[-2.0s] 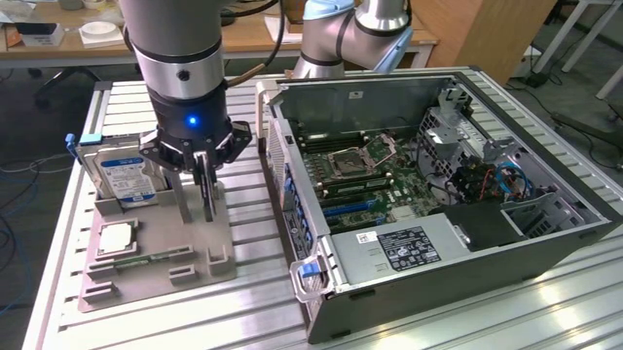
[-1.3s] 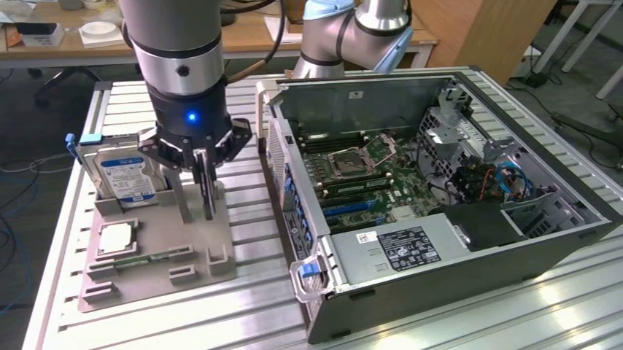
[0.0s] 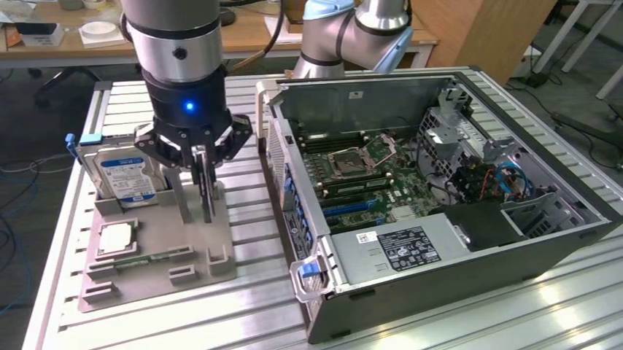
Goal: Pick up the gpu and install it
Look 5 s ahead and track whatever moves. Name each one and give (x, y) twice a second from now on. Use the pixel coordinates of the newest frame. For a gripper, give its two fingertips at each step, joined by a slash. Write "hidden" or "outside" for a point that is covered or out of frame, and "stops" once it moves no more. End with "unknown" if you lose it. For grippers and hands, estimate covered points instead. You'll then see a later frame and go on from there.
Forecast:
graphics card: (204, 184) (203, 178) (201, 173) (201, 167) (200, 161) (199, 153) (198, 143) (195, 132) (193, 121) (191, 110) (190, 104)
gripper: (211, 181)/(198, 183) (210, 177)/(197, 179) (210, 172)/(197, 173) (209, 167)/(196, 169) (208, 161)/(194, 162) (207, 153)/(193, 155) (205, 145)/(191, 146) (204, 136)/(189, 137) (202, 127)/(187, 128) (201, 118)/(185, 119) (200, 112)/(184, 113)

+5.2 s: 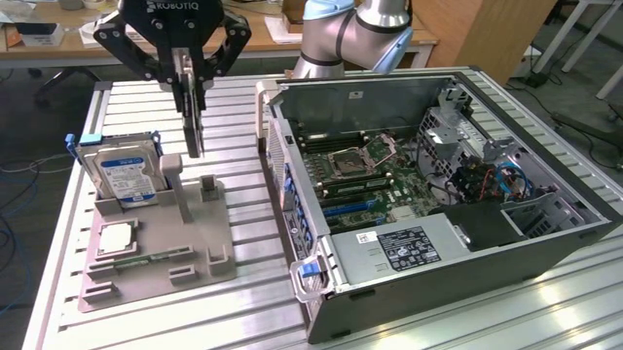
graphics card: (190, 102) (198, 102) (210, 101) (225, 100) (239, 99) (253, 98) (267, 97) (279, 98) (291, 99) (302, 99) (310, 99)
gripper: (200, 112)/(184, 113) (205, 111)/(190, 112) (217, 110)/(202, 111) (231, 109)/(216, 110) (244, 108)/(229, 109) (256, 107)/(242, 108) (269, 106)/(255, 107) (280, 105)/(267, 106) (292, 104)/(278, 105) (302, 103)/(288, 104) (310, 102)/(297, 103)

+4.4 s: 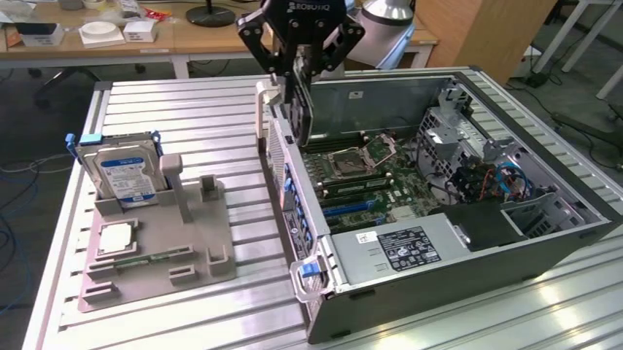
graphics card: (301, 99) (309, 99) (314, 99) (315, 99) (315, 99) (321, 98) (329, 97) (334, 97) (341, 97) (348, 98) (356, 98)
gripper: (300, 103)/(286, 104) (308, 102)/(295, 103) (313, 102)/(300, 103) (313, 102)/(300, 103) (314, 102)/(300, 103) (320, 101)/(307, 102) (327, 101)/(315, 102) (332, 101)/(320, 102) (340, 101)/(328, 102) (349, 101)/(337, 101) (358, 100)/(346, 101)

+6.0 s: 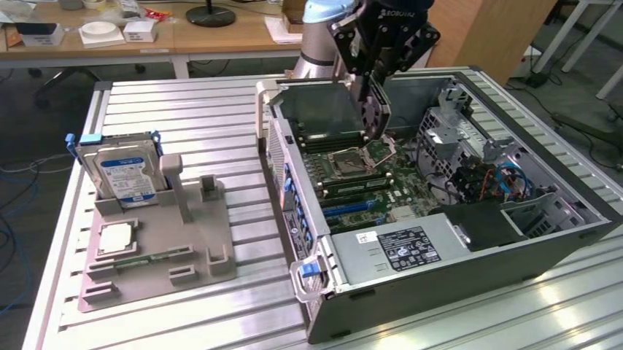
graphics card: (371, 98) (376, 98) (382, 98) (389, 98) (396, 97) (401, 96) (406, 95) stops
gripper: (369, 100)/(358, 101) (374, 100)/(362, 101) (380, 100)/(369, 101) (388, 100)/(377, 101) (395, 100)/(384, 101) (401, 100)/(390, 101) (406, 100)/(395, 101) (410, 100)/(400, 101) stops

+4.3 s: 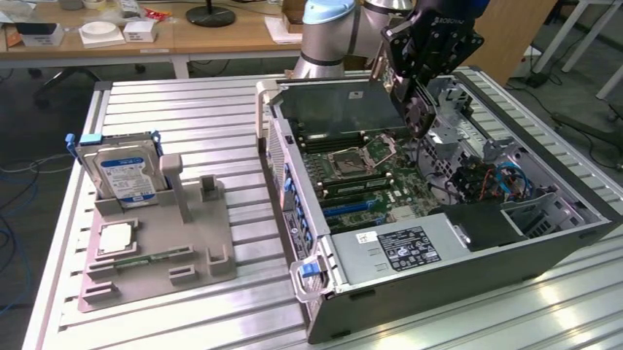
graphics card: (411, 93) (411, 93) (411, 93) (410, 93) (407, 92) (405, 92) (403, 92) (402, 91) stops

